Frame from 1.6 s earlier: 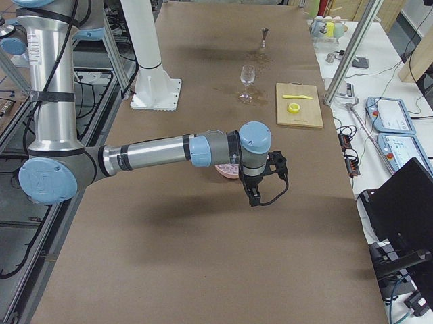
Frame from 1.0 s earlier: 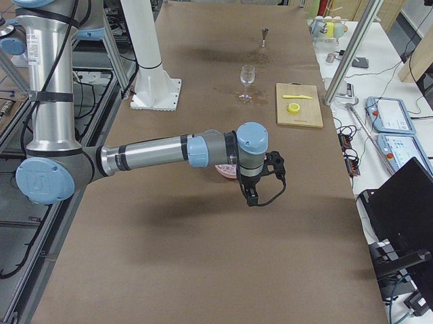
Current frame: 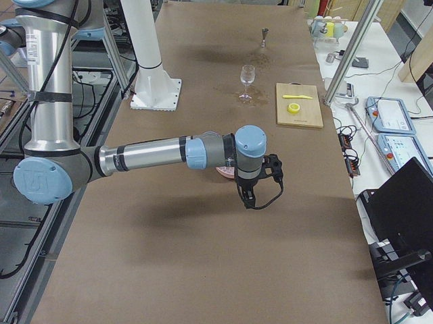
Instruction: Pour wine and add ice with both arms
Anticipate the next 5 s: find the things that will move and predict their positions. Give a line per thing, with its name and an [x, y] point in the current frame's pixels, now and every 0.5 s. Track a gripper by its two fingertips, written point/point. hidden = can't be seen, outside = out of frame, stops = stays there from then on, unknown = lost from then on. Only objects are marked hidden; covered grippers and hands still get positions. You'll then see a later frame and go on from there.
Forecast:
robot's left gripper: outside outside outside outside/[248, 3] [253, 15]/[250, 19] [253, 24]/[250, 28] [255, 31]/[252, 35] [258, 34]/[257, 38] [259, 37]/[257, 42] [260, 39]/[259, 44] [261, 38]/[261, 43]

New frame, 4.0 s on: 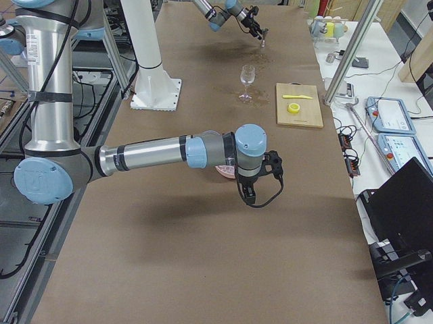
steel jigger: [264, 37] [264, 37] [264, 37] [264, 37] [264, 38] [264, 39] [264, 42] [264, 45] [262, 48] [258, 51] [255, 53]
robot's left gripper: [259, 37]/[257, 43] [260, 39]/[259, 44] [262, 38]/[261, 43] [263, 39]/[263, 43] [263, 40]/[263, 42] [265, 40]/[265, 41] [267, 40]/[267, 41] [268, 45]/[267, 47] [263, 52]/[261, 55] [259, 54]/[257, 58] [258, 55]/[255, 59]

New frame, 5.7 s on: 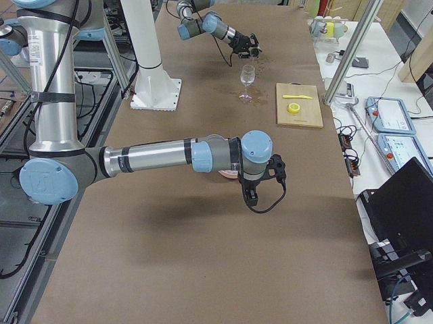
steel jigger: [255, 52] [255, 52] [255, 52] [255, 50] [256, 49] [256, 45] [257, 40] [257, 35] [256, 34] stops
robot's left gripper: [259, 54]/[256, 58] [259, 54]/[256, 58] [258, 53]/[255, 57] [257, 54]/[254, 57] [258, 53]/[255, 58] [263, 48]/[261, 52] [265, 39]/[263, 43] [258, 37]/[257, 40] [254, 37]/[253, 39] stops

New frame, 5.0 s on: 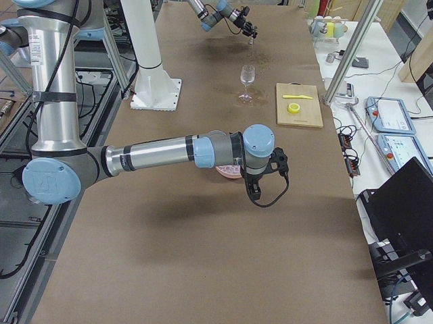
robot's left gripper: [253, 37]/[252, 41] [253, 34]/[250, 40] [249, 26]/[246, 32] [250, 12]/[247, 18] [247, 4]/[246, 8] stops
robot's right gripper: [247, 173]/[252, 195] [247, 172]/[252, 195] [247, 171]/[253, 193] [248, 167]/[254, 190] [243, 142]/[248, 161] [233, 137]/[237, 153] [232, 147]/[236, 162] [234, 148]/[237, 162] [232, 147]/[234, 160] [231, 151]/[232, 163] [230, 155]/[231, 162]

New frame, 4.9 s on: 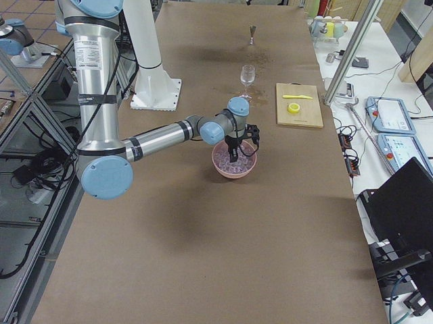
clear ice cube: [233, 161] [237, 142] [241, 123] [245, 90] [246, 79] [247, 67] [248, 71] [248, 78] hidden hidden hidden
robot's left gripper: [247, 4]/[246, 8] [248, 4]/[247, 8] [248, 4]/[247, 7] [248, 5]/[247, 8] [247, 6]/[246, 10] [248, 7]/[247, 10] [249, 7]/[248, 10] [249, 6]/[249, 10] [250, 2]/[250, 7] outside/[246, 1] outside/[239, 0]
robot's right gripper: [230, 153]/[232, 163] [230, 154]/[231, 159] [238, 122]/[239, 126] [248, 79]/[247, 82] [251, 63]/[250, 67] [249, 64]/[248, 67] [248, 64]/[247, 68] [247, 65]/[245, 77] [248, 94]/[248, 109] [242, 137]/[248, 154] [235, 169]/[244, 189]

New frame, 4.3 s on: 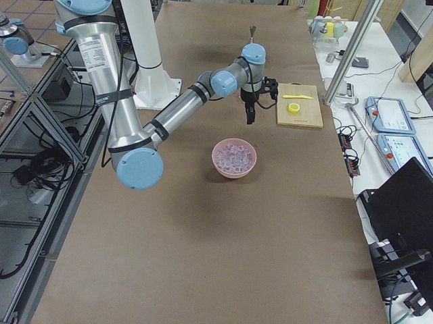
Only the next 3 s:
robot's left gripper: outside/[248, 3] outside/[242, 1] stops
robot's right gripper: [245, 121]/[249, 137] [238, 157]/[245, 176] [233, 186]/[242, 208] [228, 200]/[238, 222] stops

